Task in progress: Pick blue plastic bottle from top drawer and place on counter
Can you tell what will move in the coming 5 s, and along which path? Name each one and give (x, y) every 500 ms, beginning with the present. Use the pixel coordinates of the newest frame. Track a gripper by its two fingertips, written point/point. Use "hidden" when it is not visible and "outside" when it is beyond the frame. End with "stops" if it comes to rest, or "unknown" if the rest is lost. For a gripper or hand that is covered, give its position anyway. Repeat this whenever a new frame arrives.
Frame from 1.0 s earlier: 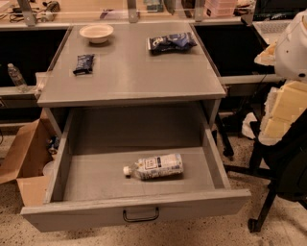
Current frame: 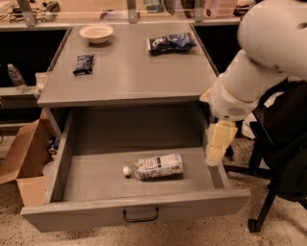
clear plastic bottle with white cap and label: (155, 167) (155, 167) (155, 167) (155, 167) (155, 167) (154, 167) (153, 165) (158, 150) (169, 118) (168, 115) (163, 102)
robot gripper with yellow fingers: (212, 163)/(201, 98) (193, 173)/(185, 112) (179, 179)/(175, 123) (169, 182)/(168, 130) (164, 184)/(165, 136) (165, 184)/(166, 146) (163, 176)/(164, 153) (169, 162)/(170, 139) (181, 133)/(180, 108) (180, 130)/(179, 105) (175, 117)/(175, 91)

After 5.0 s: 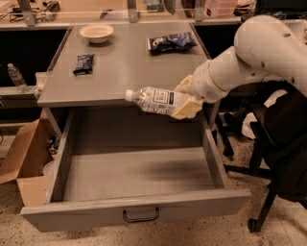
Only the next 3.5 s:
clear plastic bottle with white cap and label: (163, 102) (154, 73) (148, 56) (143, 51) (142, 56) (141, 61) (139, 62) (137, 63)
robot gripper with yellow fingers: (175, 117)/(175, 91) (167, 89)/(169, 62) (158, 71)/(163, 47) (151, 64)/(156, 43) (147, 68)/(152, 48) (145, 72)/(149, 52) (143, 74)/(148, 54) (142, 75)/(146, 55)

